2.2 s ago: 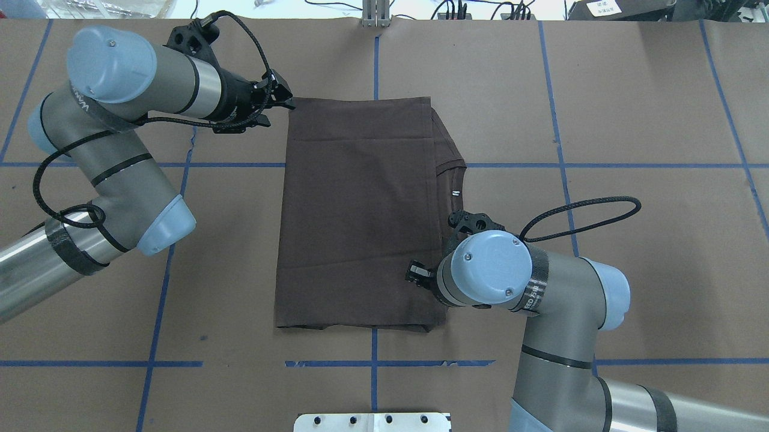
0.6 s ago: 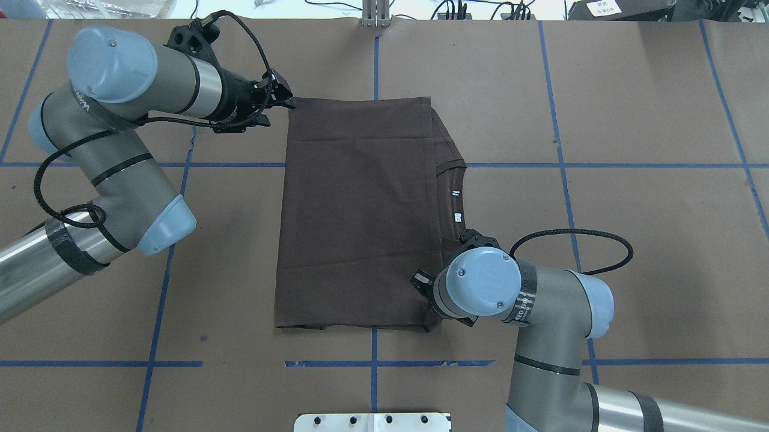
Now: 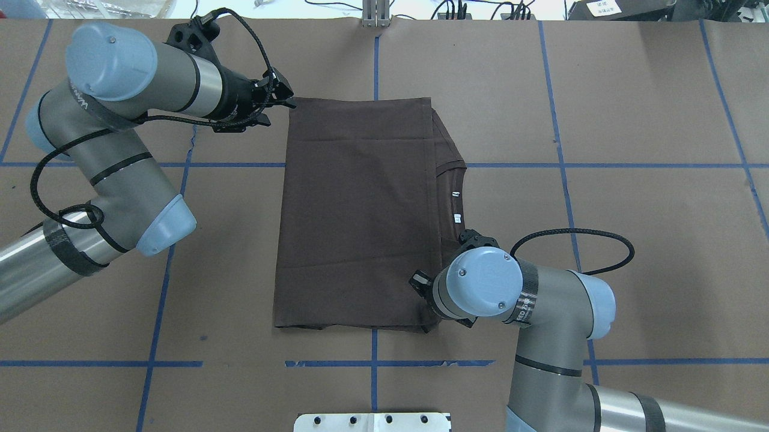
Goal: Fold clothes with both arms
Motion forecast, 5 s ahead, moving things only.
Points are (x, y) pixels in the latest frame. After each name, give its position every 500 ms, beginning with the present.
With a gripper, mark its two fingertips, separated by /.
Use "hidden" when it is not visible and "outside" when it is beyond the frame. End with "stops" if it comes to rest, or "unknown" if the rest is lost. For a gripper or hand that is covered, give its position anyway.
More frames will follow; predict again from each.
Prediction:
robot's left gripper: (269, 120)/(292, 104) (268, 120)/(292, 104) (267, 121)/(291, 104) (267, 121)/(290, 105) (267, 121)/(290, 105) (270, 128)/(294, 110) (277, 186)/(300, 167) (279, 294)/(305, 272) (271, 332)/(297, 311) (275, 345)/(300, 325) (283, 348)/(303, 333)
robot's right gripper: (434, 304)/(435, 304) (434, 303)/(435, 305) (422, 293)/(453, 316) (425, 296)/(449, 314) (430, 302)/(441, 309) (432, 304)/(435, 305) (433, 306)/(435, 307) (438, 308)/(440, 310) stops

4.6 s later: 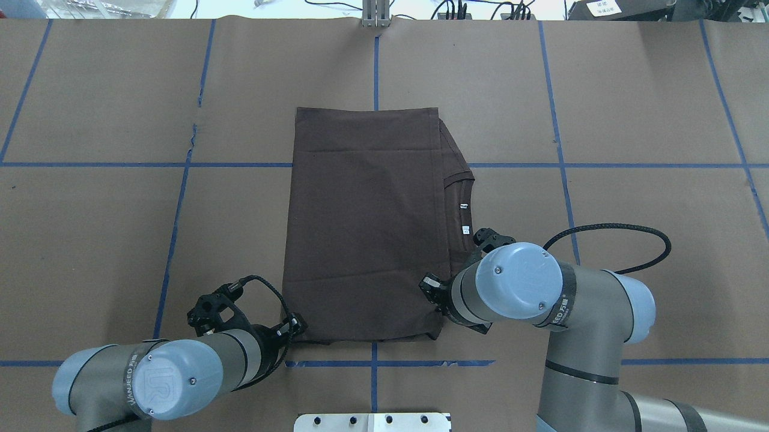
dark brown T-shirt: (374, 224) (374, 224) (376, 231) (379, 239) (381, 244) (383, 226) (382, 205) (381, 197) stops
robot's left gripper: (276, 346)/(301, 327) (284, 348)/(303, 333) (295, 334)/(295, 333) (290, 343)/(290, 342) (293, 291)/(294, 291) (291, 208)/(292, 207) (280, 118)/(283, 116) (250, 96)/(278, 80) (262, 124)/(282, 115) (316, 172)/(316, 172) (342, 166)/(342, 166)
robot's right gripper: (441, 309)/(443, 310) (441, 308)/(443, 310) (441, 308)/(443, 310) (453, 326)/(456, 328) (456, 273)/(458, 275) (440, 193)/(442, 195) (428, 136)/(432, 139) (436, 66)/(469, 90) (449, 78)/(483, 103) (478, 94)/(512, 118) (488, 96)/(523, 122)

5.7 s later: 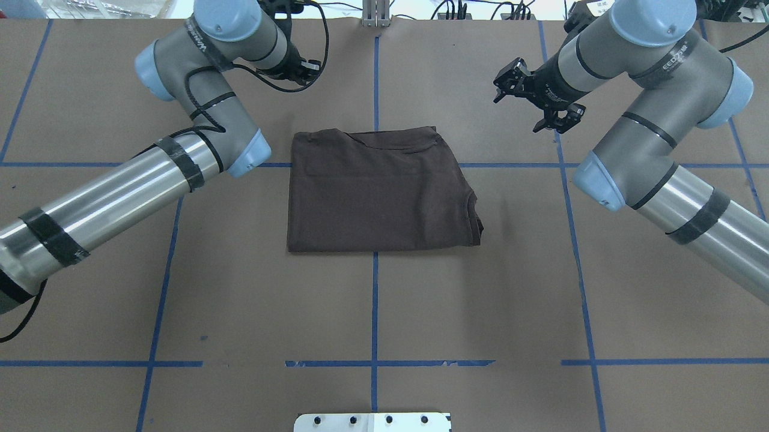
robot's left gripper: (302, 84)/(302, 84) (195, 88)/(195, 88) (8, 85)/(8, 85) outside outside outside outside outside outside outside outside
robot's right gripper: (498, 101)/(534, 128) (564, 114)/(605, 133) (729, 128)/outside outside outside outside outside outside outside outside outside

